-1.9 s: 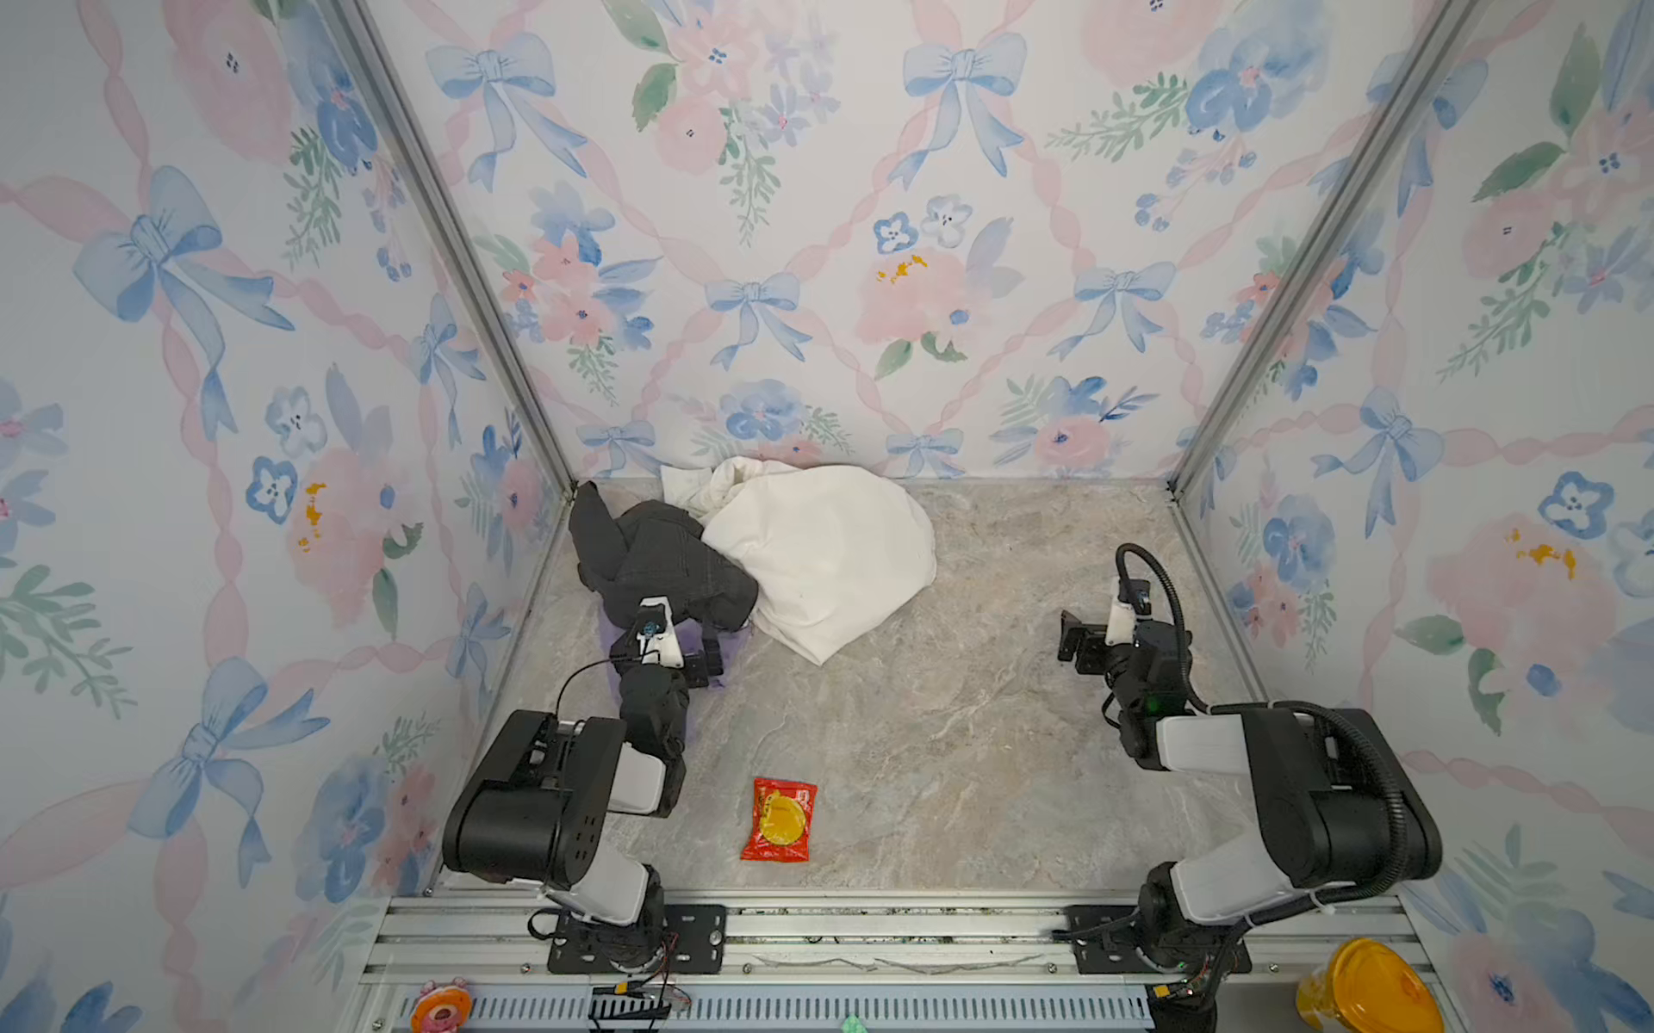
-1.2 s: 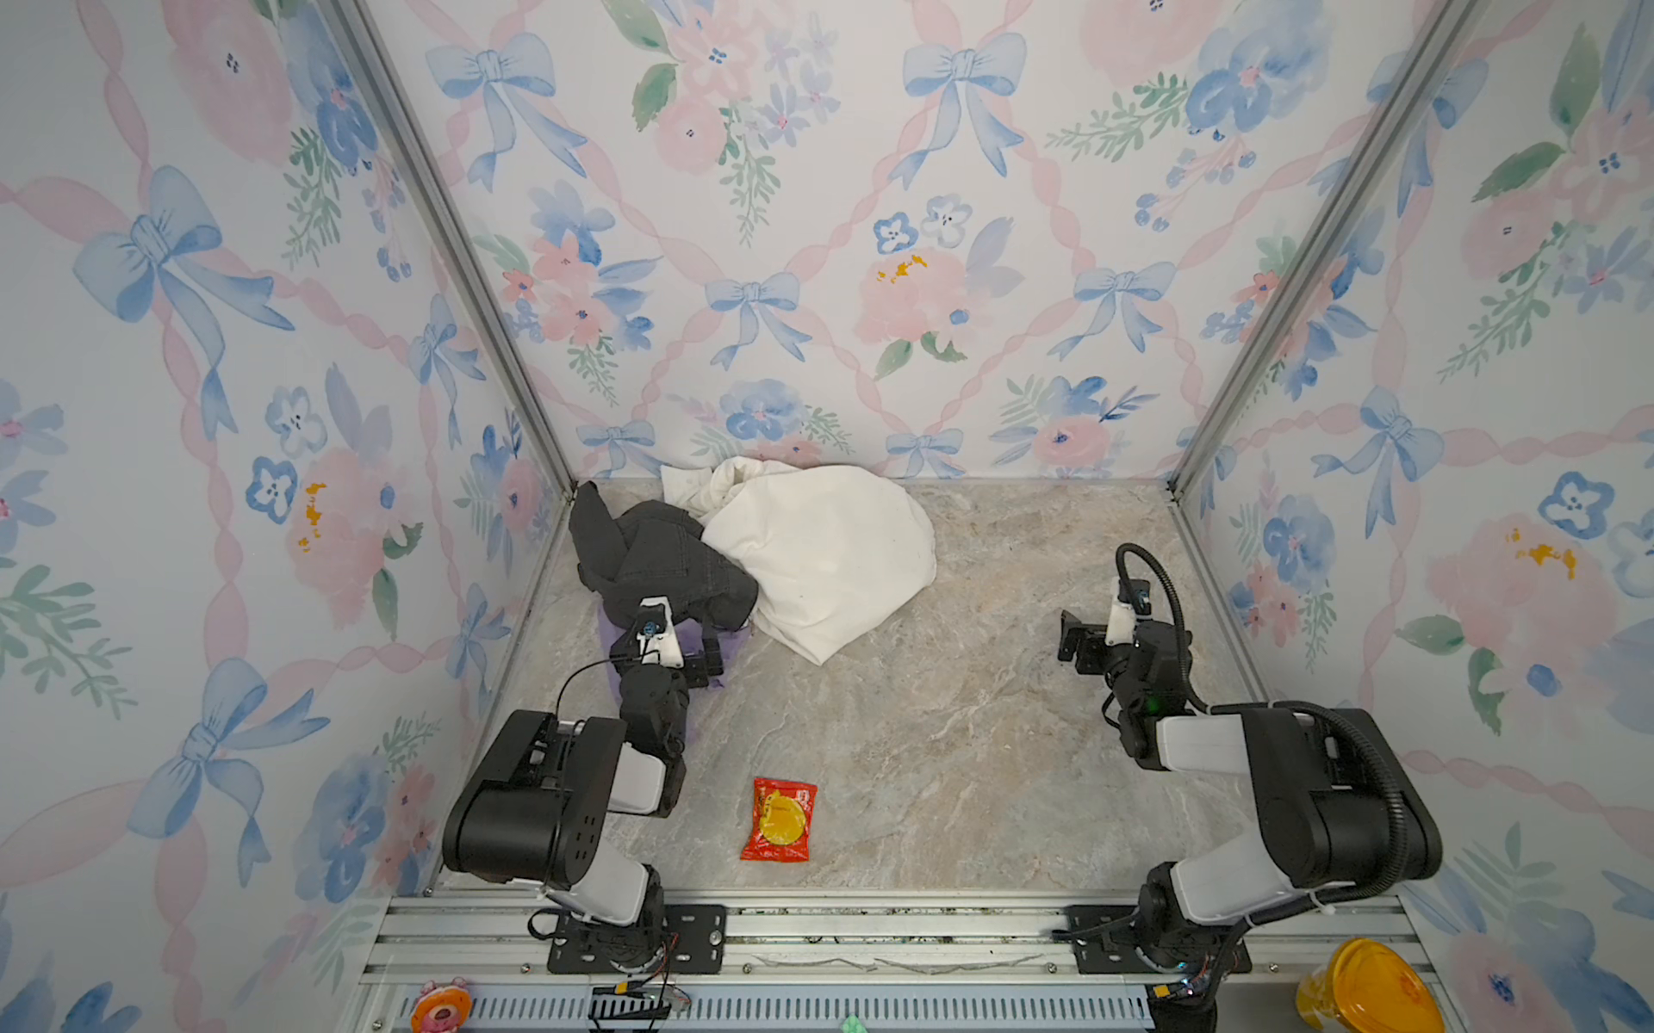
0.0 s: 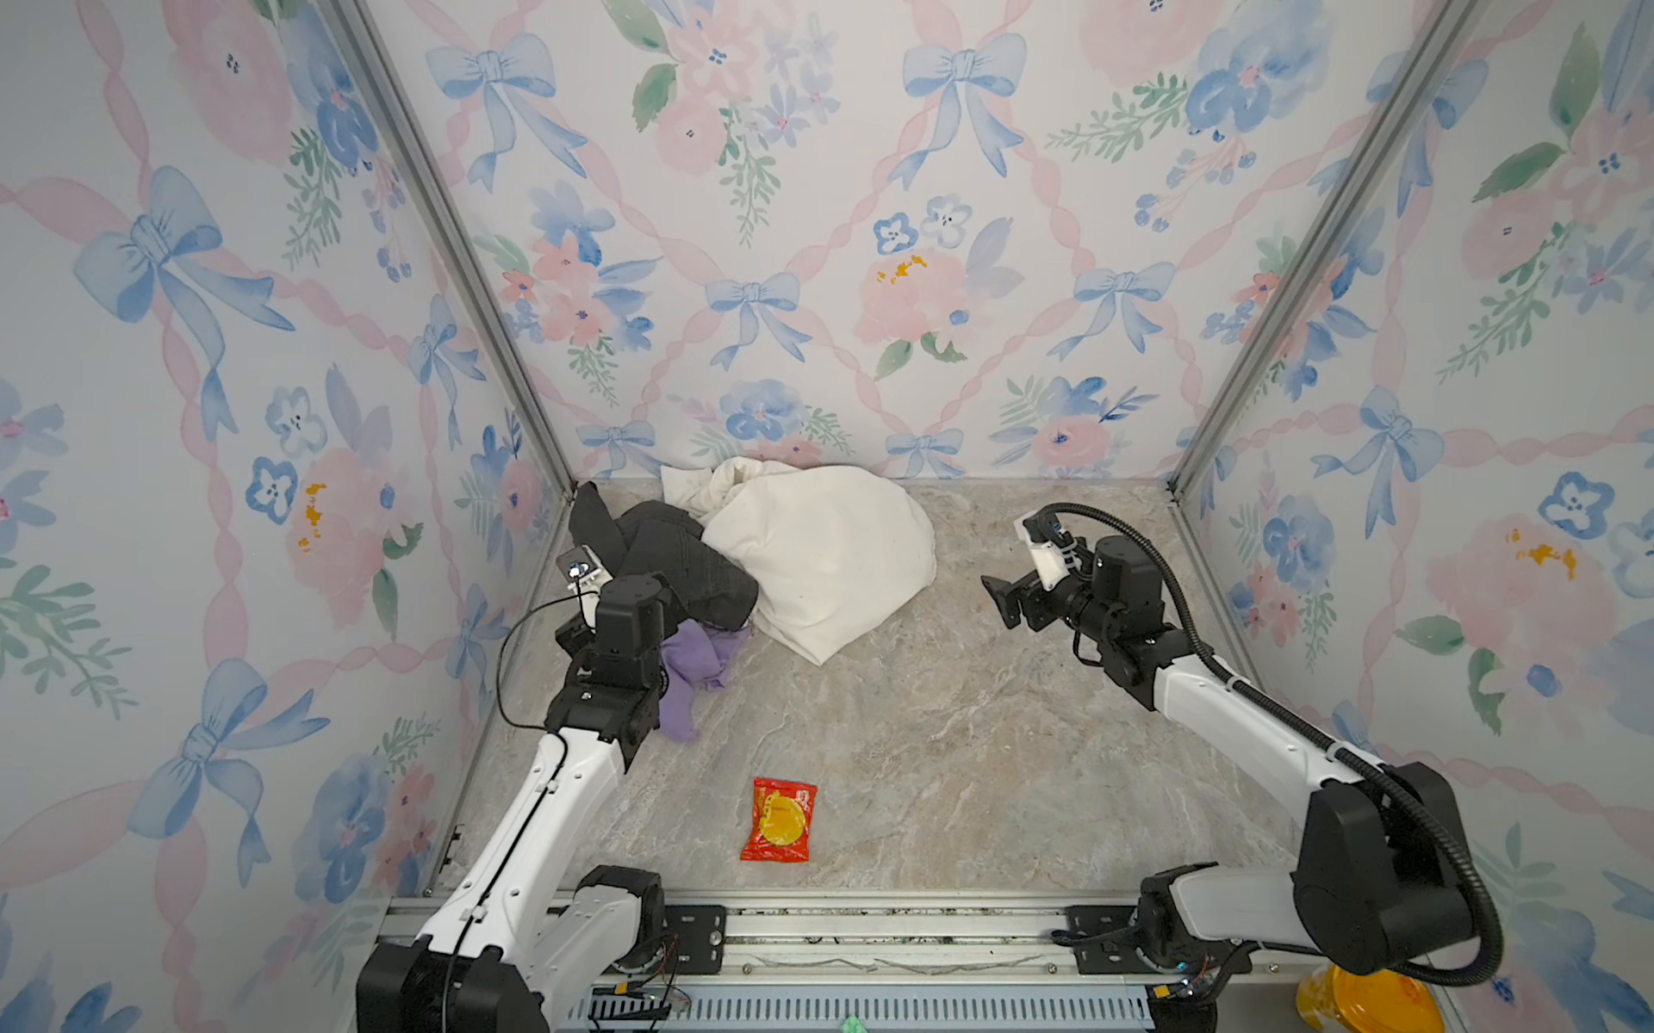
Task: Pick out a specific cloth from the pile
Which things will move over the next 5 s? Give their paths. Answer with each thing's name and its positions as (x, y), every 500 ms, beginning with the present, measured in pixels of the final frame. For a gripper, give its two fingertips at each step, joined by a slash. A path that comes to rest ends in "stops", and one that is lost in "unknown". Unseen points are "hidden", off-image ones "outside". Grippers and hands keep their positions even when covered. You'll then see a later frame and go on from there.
purple cloth: (669, 656) (669, 656) (669, 656) (680, 620) (677, 578) (677, 537) (664, 496) (723, 510) (781, 523) (840, 537) (837, 566)
dark grey cloth: (656, 560) (656, 560) (656, 560) (662, 553) (677, 545) (677, 535) (672, 527) (674, 531) stops
white cloth: (817, 547) (817, 547) (817, 547) (817, 547) (824, 547) (832, 550) (817, 560) (812, 566) (806, 571) stops
left gripper: (566, 620)/(641, 604) (620, 687)/(685, 687) (656, 682)/(672, 682) (659, 617)/(675, 617) (656, 550)/(672, 550) (646, 486)/(662, 491) (623, 418)/(638, 426) (709, 419)/(718, 428) (795, 420)/(799, 430) (881, 421)/(879, 431) (879, 462)/(876, 473)
right gripper: (982, 578)/(1018, 527) (936, 620)/(972, 555) (917, 666)/(943, 597) (902, 690)/(915, 617) (884, 692)/(894, 622) (873, 684)/(889, 612) (881, 671)/(902, 599) (890, 628)/(918, 563) (898, 585)/(935, 527) (907, 542)/(951, 491) (886, 560)/(923, 496)

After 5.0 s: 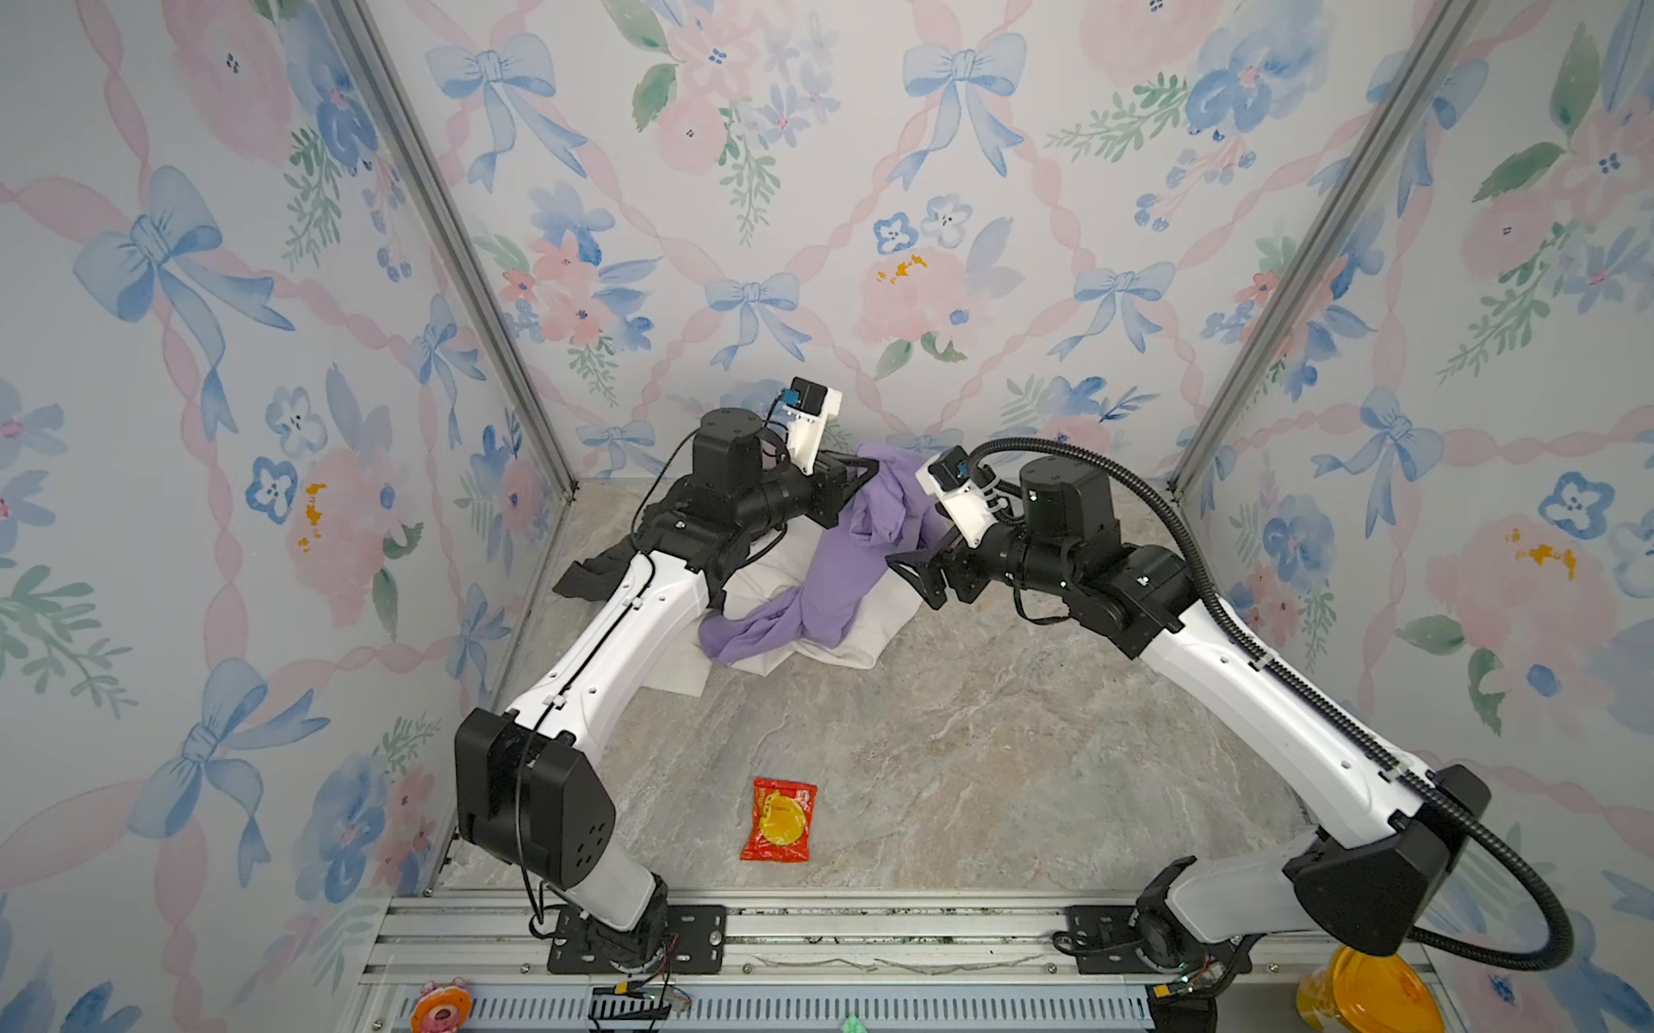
purple cloth: (837, 566) (832, 571) (832, 571) (835, 568) (925, 498) (1012, 439) (1086, 426) (1082, 438) (1090, 508) (1091, 535) (1088, 547)
left gripper: (879, 462)/(876, 473) (879, 473)/(876, 483) (881, 475)/(879, 486) (884, 467)/(871, 493) (882, 457)/(861, 492) (881, 449)/(852, 490) (879, 445)/(851, 488) (870, 450)/(844, 490) (862, 452)/(834, 493) (813, 475)/(809, 504) (754, 503)/(779, 518)
right gripper: (886, 560)/(923, 496) (876, 553)/(912, 498) (873, 527)/(899, 493) (899, 498)/(910, 488) (1024, 407)/(1030, 395) (1126, 328)/(1129, 315) (1138, 302)/(1142, 291) (1146, 345)/(1151, 332) (1141, 439)/(1146, 426) (1127, 491)/(1135, 470) (1110, 529)/(1122, 499)

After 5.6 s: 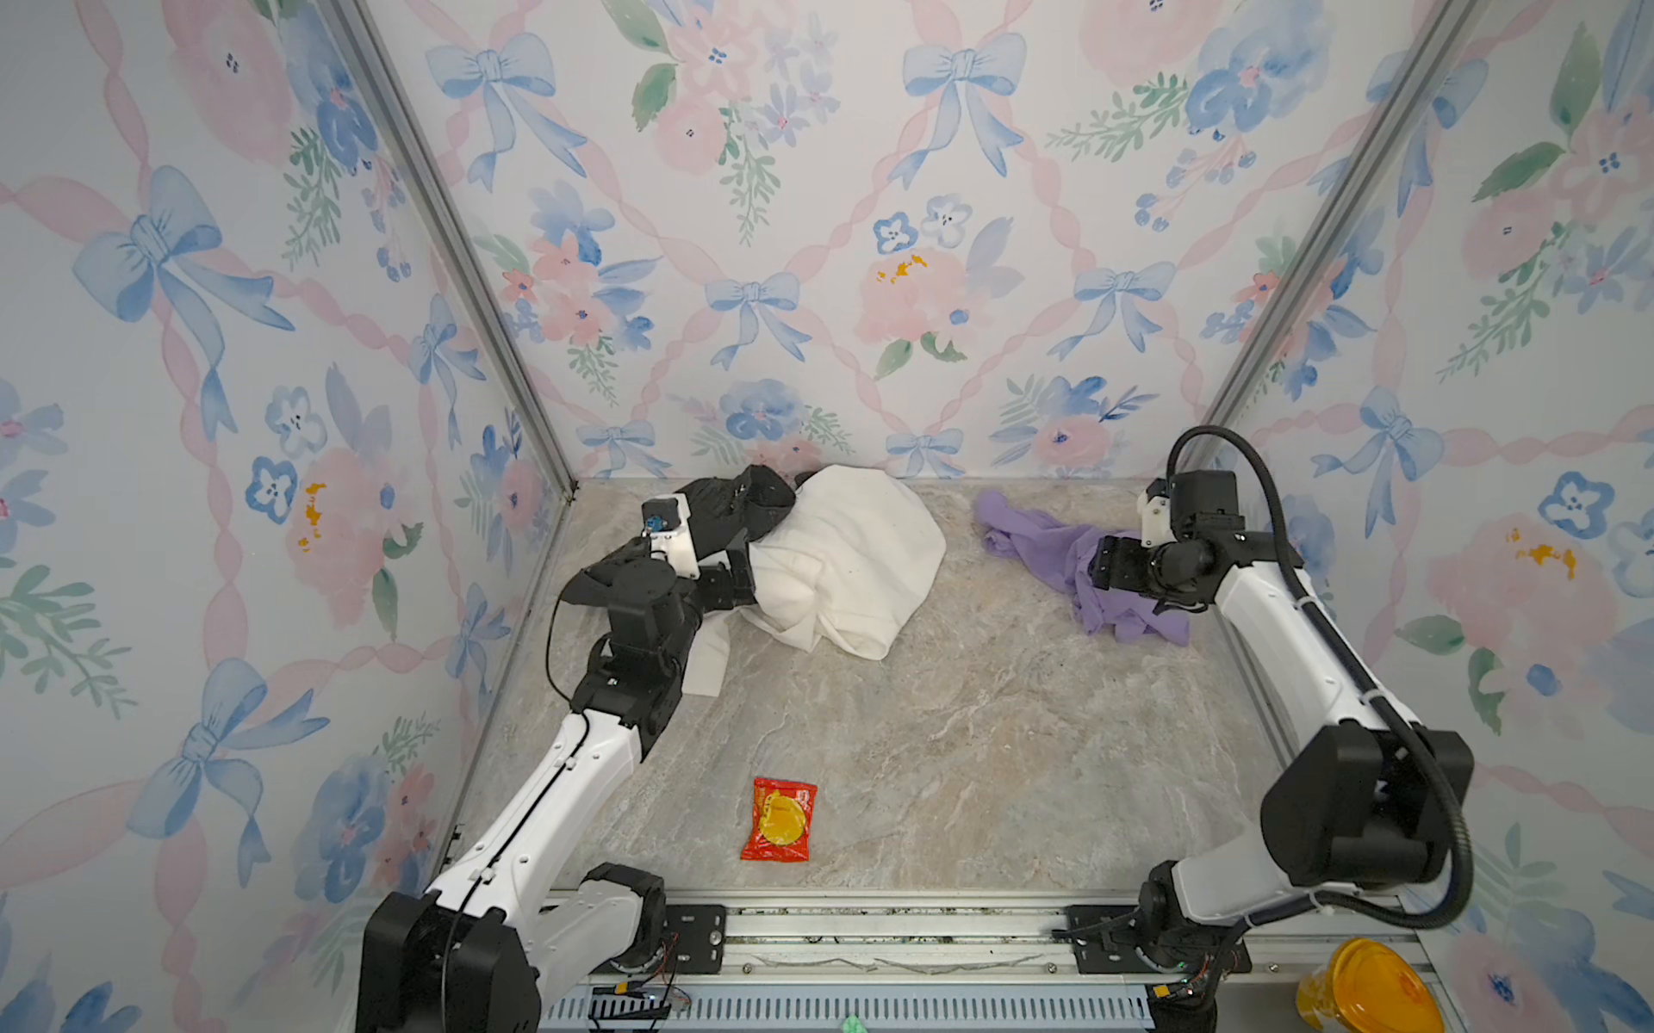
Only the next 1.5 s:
left gripper: (682, 537)/(744, 535) (608, 627)/(698, 619) (606, 649)/(690, 633) (620, 633)/(700, 622)
right gripper: (1091, 576)/(1106, 535) (1087, 645)/(1093, 607) (1078, 655)/(1087, 617) (1057, 661)/(1065, 617)

